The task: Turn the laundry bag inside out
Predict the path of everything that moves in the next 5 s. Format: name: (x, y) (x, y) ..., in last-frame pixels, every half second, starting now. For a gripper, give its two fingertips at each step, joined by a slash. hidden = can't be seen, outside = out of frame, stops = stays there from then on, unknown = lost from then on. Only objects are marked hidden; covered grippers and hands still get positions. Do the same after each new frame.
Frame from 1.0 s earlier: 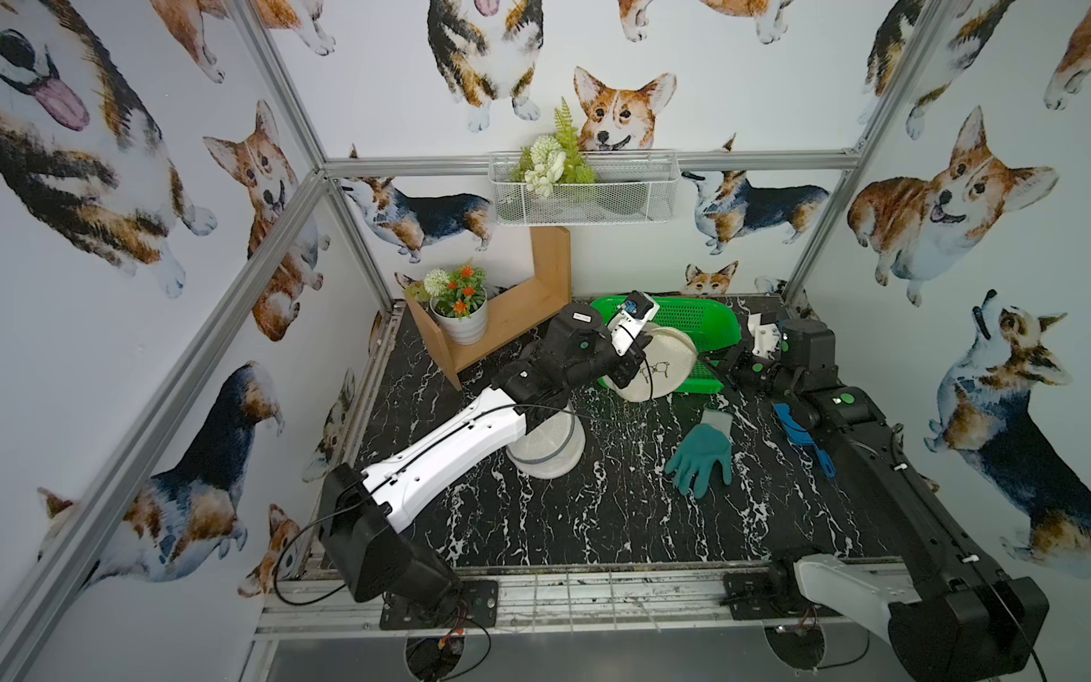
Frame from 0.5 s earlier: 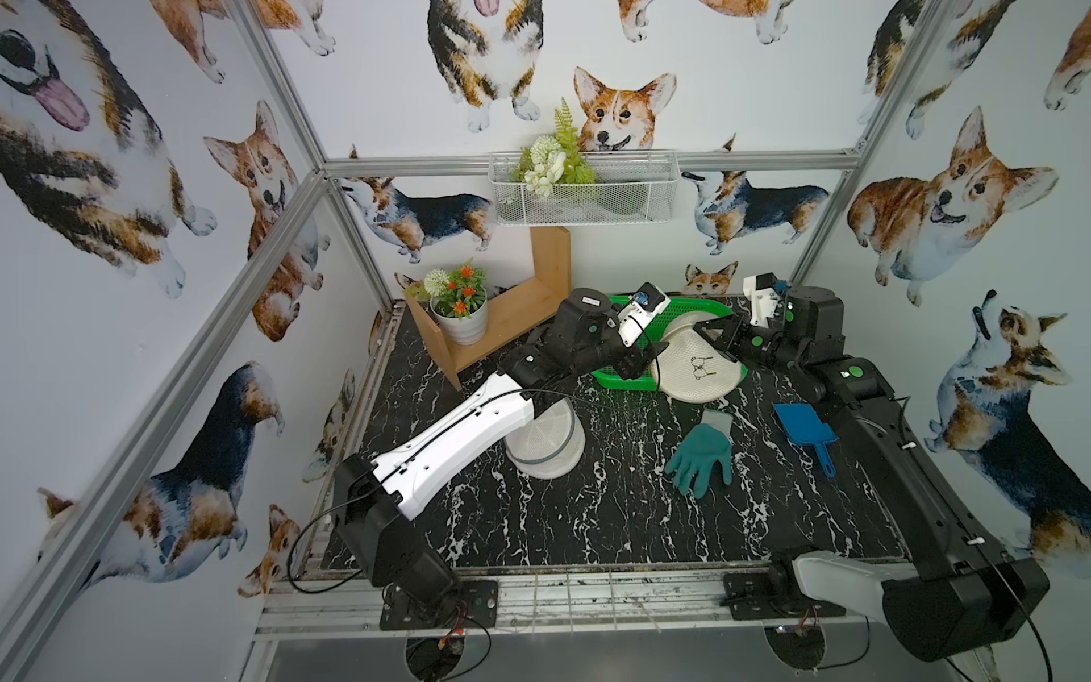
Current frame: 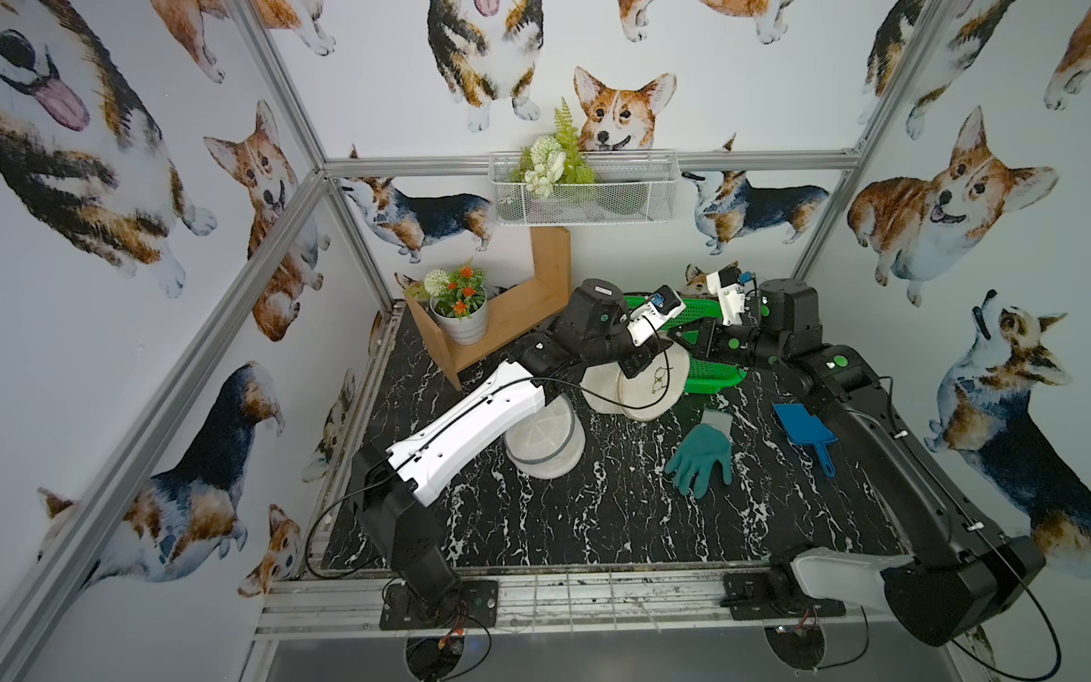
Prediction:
cream round laundry bag: (638, 377) (655, 375) (651, 385) (645, 423) (639, 461) (633, 473) stops
robot's left gripper: (660, 327)/(671, 343) (662, 341)/(664, 343) (649, 336)/(650, 338) (643, 321)/(667, 348) (593, 286)/(628, 305) (543, 316)/(578, 323) (460, 343)/(495, 336) (416, 400)/(453, 392) (421, 409)/(458, 403) (444, 400)/(479, 400) unknown
robot's right gripper: (670, 333)/(671, 333) (671, 335)/(672, 336) (703, 338)/(704, 339) (689, 331)/(690, 332) (646, 412)/(648, 412) (647, 439)/(652, 440) (697, 369)/(738, 378) (744, 406)/(789, 414) (723, 412)/(764, 413) (732, 393)/(774, 398) unknown

